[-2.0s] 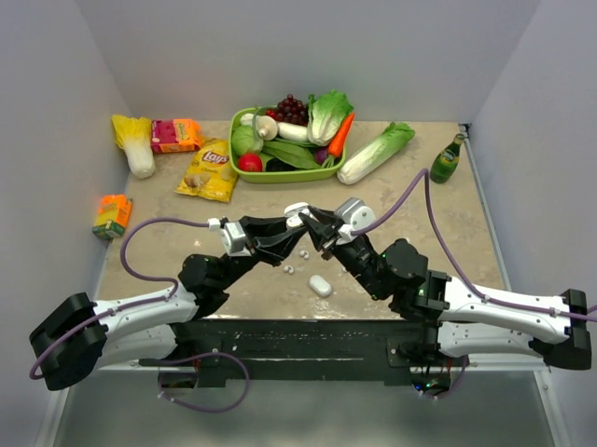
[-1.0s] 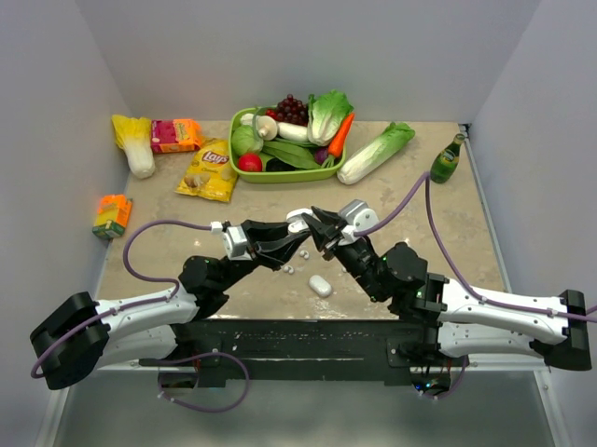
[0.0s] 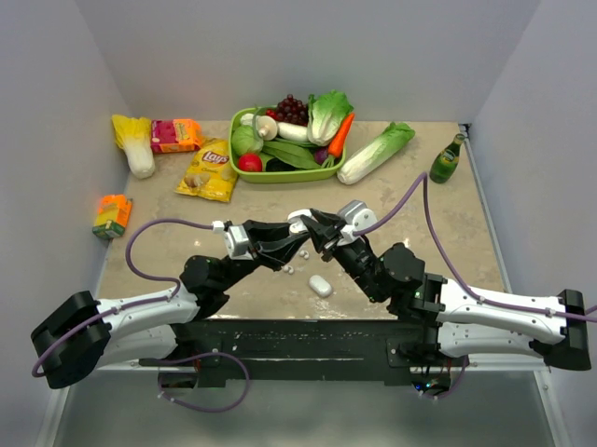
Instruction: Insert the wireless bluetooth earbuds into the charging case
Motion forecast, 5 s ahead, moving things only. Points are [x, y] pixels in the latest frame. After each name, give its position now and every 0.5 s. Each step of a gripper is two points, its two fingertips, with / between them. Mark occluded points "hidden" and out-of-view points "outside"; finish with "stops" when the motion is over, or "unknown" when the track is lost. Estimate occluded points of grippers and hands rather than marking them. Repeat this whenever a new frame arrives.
white charging case with hinged lid: [299, 222] [299, 222] [299, 222] [299, 222] [299, 222] [299, 222] [299, 222] [299, 222] [299, 222] [295, 227] [294, 263]
white stemmed earbud: hidden hidden hidden hidden hidden hidden hidden hidden [304, 223] [301, 226] [299, 264]
robot's left gripper: [305, 222]/[310, 232] [305, 222]/[310, 232] [305, 222]/[310, 232] [305, 222]/[310, 232] [305, 222]/[310, 232] [305, 222]/[310, 232] [305, 223]/[310, 232] [305, 223]/[310, 232] [305, 222]/[310, 232] [300, 227]/[305, 236] [299, 266]/[301, 277]
robot's right gripper: [303, 214]/[308, 210] [302, 214]/[309, 209] [300, 217]/[312, 209] [302, 215]/[317, 205] [301, 214]/[324, 200] [301, 214]/[326, 200] [301, 215]/[326, 202] [305, 213]/[331, 200] [307, 212]/[333, 200] [329, 203]/[355, 195] [322, 228]/[342, 215]

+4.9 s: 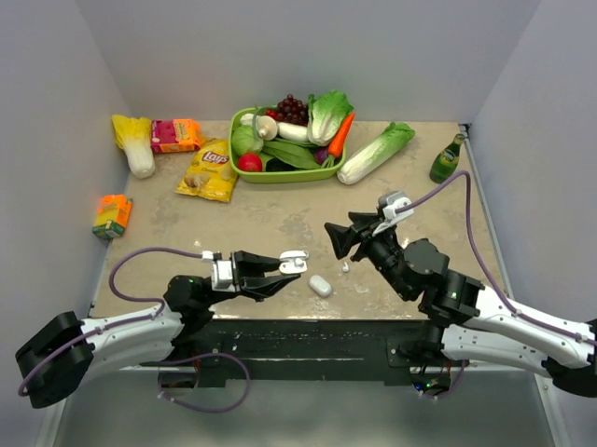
white charging case with hinged lid: [293, 262] [299, 272] [298, 272] [298, 272] [299, 273] [300, 274] stops
white stemmed earbud: [298, 263] [305, 273] [303, 273] [305, 274] [306, 275] [306, 277] [307, 280] stops
robot's left gripper: [297, 262]/[299, 273] [303, 272]/[304, 284] [302, 272]/[303, 284] [303, 272]/[304, 284] [304, 273]/[305, 285] [305, 274]/[305, 286] [306, 276]/[306, 288] stops
robot's right gripper: [325, 223]/[347, 213] [316, 257]/[331, 236] [309, 268]/[323, 247] [308, 267]/[322, 246] [306, 269]/[319, 247] [306, 270]/[319, 248] [304, 272]/[316, 250] [304, 274]/[316, 251] [304, 273]/[318, 248] [305, 271]/[320, 246] [308, 267]/[323, 240]

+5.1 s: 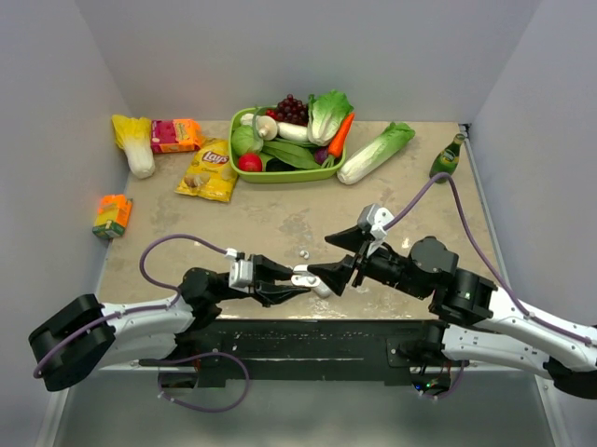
white charging case with hinged lid: [305, 276] [292, 264] [257, 250] [253, 249] [267, 250] [270, 252] [271, 252] stops
white stemmed earbud: [312, 280] [298, 267] [264, 253] [260, 251] [273, 253] [277, 255] [278, 255] stops
white stemmed earbud: hidden [345, 267] [345, 267] [345, 267] [345, 267] [345, 267] [338, 263] hidden [333, 255] stops
robot's left gripper: [310, 277]/[310, 288] [299, 264]/[301, 275] [255, 247]/[259, 257] [264, 247]/[267, 257] [275, 251]/[279, 260] [278, 254]/[281, 263] stops
robot's right gripper: [308, 265]/[324, 238] [324, 236]/[346, 221] [311, 249]/[321, 244] [334, 255]/[347, 253] [344, 268]/[353, 268] [349, 271]/[351, 271] [341, 265]/[343, 265] [327, 257]/[335, 256] [338, 241]/[339, 241] [338, 245]/[338, 245] [339, 254]/[339, 254]

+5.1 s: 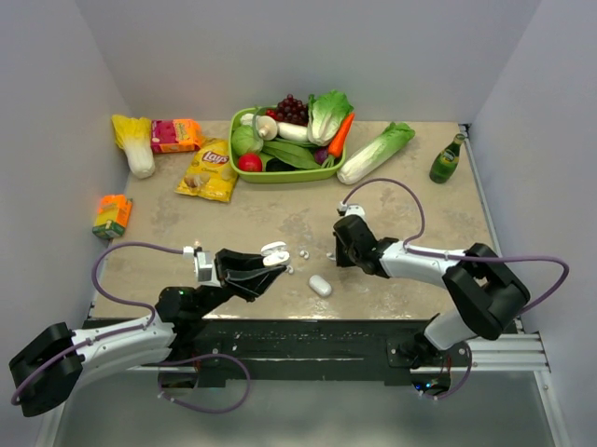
robot's right gripper: [338, 256]/[338, 256] [335, 259]/[338, 259] [321, 250]/[337, 245] [317, 251]/[331, 245] [318, 252]/[330, 246] [321, 256]/[332, 250] [320, 255]/[329, 250] stops

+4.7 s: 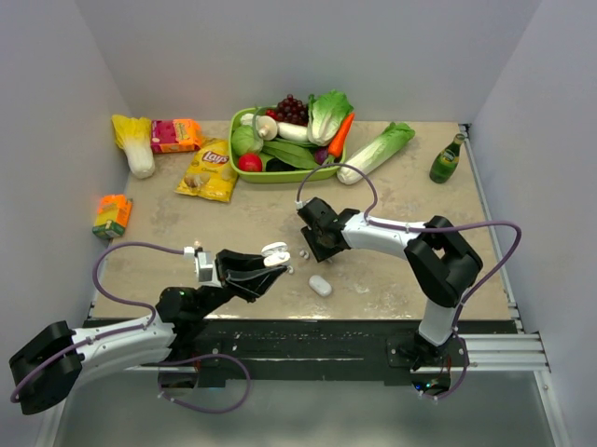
white charging case with hinged lid: [275, 254] [274, 254] [274, 254] [274, 251] [286, 252] [303, 241] [317, 216] [322, 204] [324, 199] stops
white stemmed earbud: [282, 257] [281, 257] [281, 257] [280, 254] [292, 254] [309, 242] [324, 218] hidden hidden hidden hidden
white stemmed earbud: [329, 258] [327, 261] hidden hidden [324, 212] hidden hidden hidden hidden hidden hidden
robot's left gripper: [283, 256]/[286, 265] [282, 256]/[285, 265] [282, 257]/[285, 266] [281, 255]/[284, 264] [290, 253]/[295, 260] [306, 239]/[312, 246] [322, 214]/[328, 223] [328, 203]/[334, 211] [330, 199]/[336, 207] stops
robot's right gripper: [320, 257]/[330, 252] [322, 257]/[326, 255] [325, 257]/[329, 255] [325, 233]/[330, 231] [323, 208]/[327, 206] [325, 201]/[328, 200] [324, 197]/[327, 195] [326, 193]/[329, 191] [325, 191]/[328, 189] stops

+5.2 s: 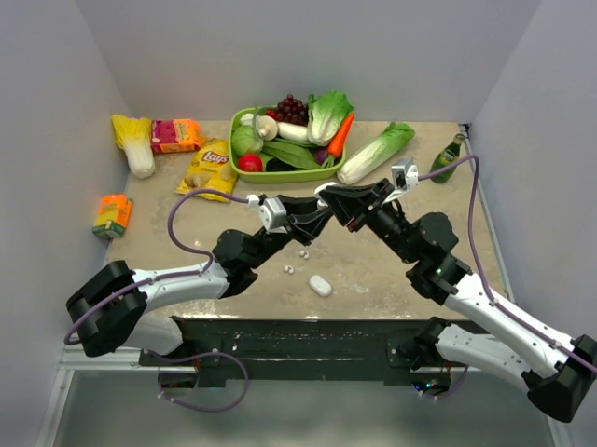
white charging case with hinged lid: [326, 195] [327, 195] [327, 195] [320, 202] [306, 221] [306, 228] [288, 212] [279, 222] stops
robot's left gripper: [332, 197]/[338, 205] [332, 197]/[338, 205] [331, 195]/[337, 204] [323, 203]/[329, 211] [308, 221]/[313, 231] [310, 227]/[315, 237] [289, 199]/[295, 201] [279, 225]/[285, 224] [276, 223]/[286, 221] [240, 224]/[257, 218] [259, 252]/[286, 253]
robot's right gripper: [321, 191]/[325, 188] [320, 196]/[328, 189] [324, 190]/[336, 183] [347, 183]/[360, 177] [326, 186]/[340, 180] [315, 203]/[328, 195] [340, 219]/[354, 216] [334, 240]/[348, 237] [332, 246]/[346, 243] [335, 243]/[349, 239] [332, 253]/[346, 248]

